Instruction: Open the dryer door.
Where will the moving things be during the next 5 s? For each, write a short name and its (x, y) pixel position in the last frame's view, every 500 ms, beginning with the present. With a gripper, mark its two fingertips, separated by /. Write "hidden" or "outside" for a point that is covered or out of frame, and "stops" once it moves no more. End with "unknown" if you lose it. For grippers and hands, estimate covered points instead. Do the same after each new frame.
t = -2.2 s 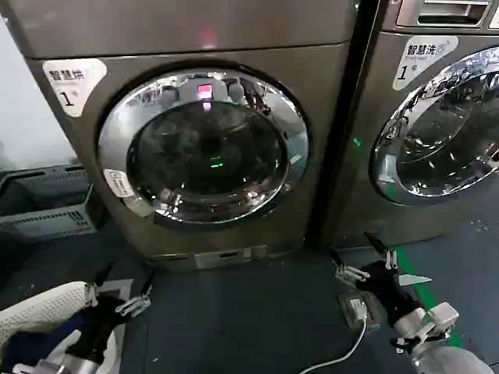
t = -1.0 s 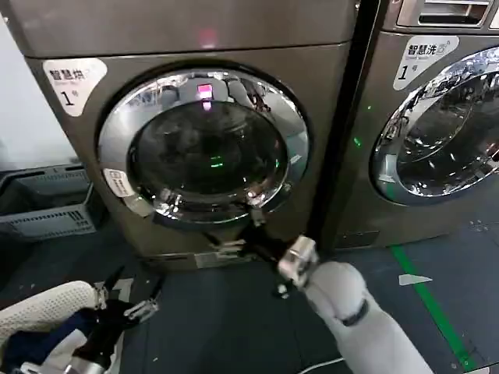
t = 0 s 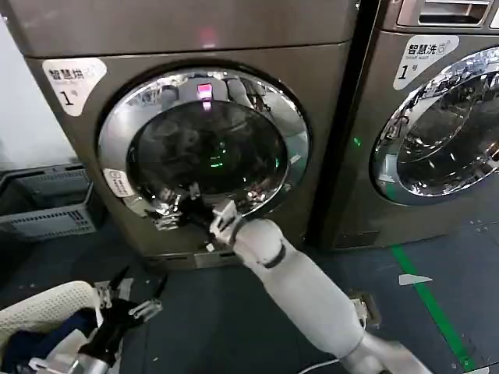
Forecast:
round chrome-rimmed dryer door: (204, 146) (204, 146) (204, 146) (204, 146) (204, 146) (204, 146) (193, 152) (183, 159) (187, 164) (191, 170) (195, 178)
left gripper: (129, 266)/(168, 275) (128, 265)/(166, 274) (127, 267)/(166, 277) (128, 269)/(166, 277) (129, 269)/(167, 278) (129, 270)/(168, 279) (119, 270)/(157, 279) (88, 271)/(127, 278) (56, 261)/(98, 262) (39, 250)/(82, 250) (33, 240)/(77, 241)
right gripper: (143, 210)/(176, 183) (130, 209)/(161, 182) (117, 211)/(146, 183) (115, 214)/(141, 184) (110, 214)/(138, 183) (105, 214)/(136, 182) (84, 232)/(116, 185) (77, 243)/(110, 189) (87, 254)/(116, 199) (99, 267)/(123, 210) (117, 285)/(131, 225)

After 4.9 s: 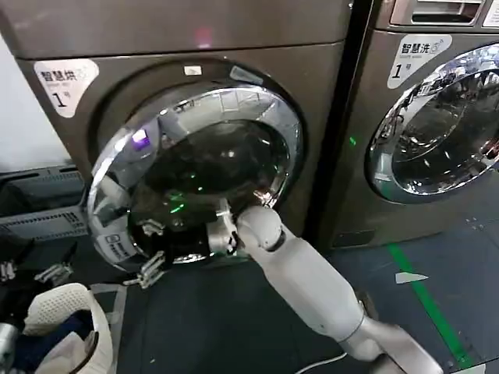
round chrome-rimmed dryer door: (194, 177) (196, 183) (201, 192) (208, 201) (213, 206) (213, 206) (214, 208) (225, 217) (252, 228) (284, 236) (318, 240)
left gripper: (33, 242)/(76, 242) (36, 235)/(79, 236) (43, 230)/(85, 233) (52, 224)/(90, 229) (79, 220)/(114, 230) (102, 223)/(138, 244) (128, 224)/(158, 255) (158, 233)/(183, 272) (201, 239)/(218, 281) (237, 247)/(250, 289) (266, 254)/(282, 299)
right gripper: (115, 284)/(129, 221) (124, 292)/(140, 238) (149, 314)/(151, 255) (174, 330)/(166, 272) (204, 321)/(188, 270) (247, 292)/(242, 244) (312, 243)/(335, 201) (375, 200)/(414, 177) (426, 183)/(469, 164) outside outside

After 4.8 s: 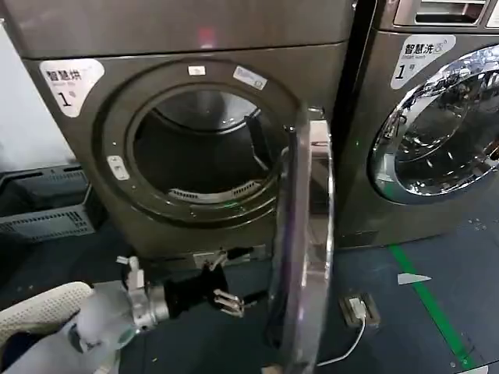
round chrome-rimmed dryer door: (302, 239) (341, 240) (382, 235) (404, 215) (406, 196) (404, 184) (403, 177) (401, 173) stops
left gripper: (253, 249)/(269, 293) (284, 261)/(301, 307) (314, 246)/(332, 290) (344, 236)/(363, 277) (369, 224)/(388, 265) (385, 213)/(406, 254) (398, 204)/(417, 244) (399, 197)/(419, 237) (390, 195)/(408, 235) (371, 199)/(384, 243) (305, 216)/(314, 263)

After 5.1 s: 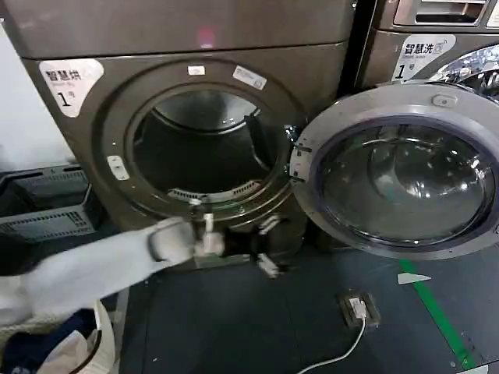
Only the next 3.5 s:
left gripper: (290, 220)/(297, 268) (218, 223)/(220, 269) (144, 250)/(146, 294) (89, 273)/(90, 315) (50, 288)/(53, 330) (31, 292)/(37, 337) (23, 295)/(27, 340) outside

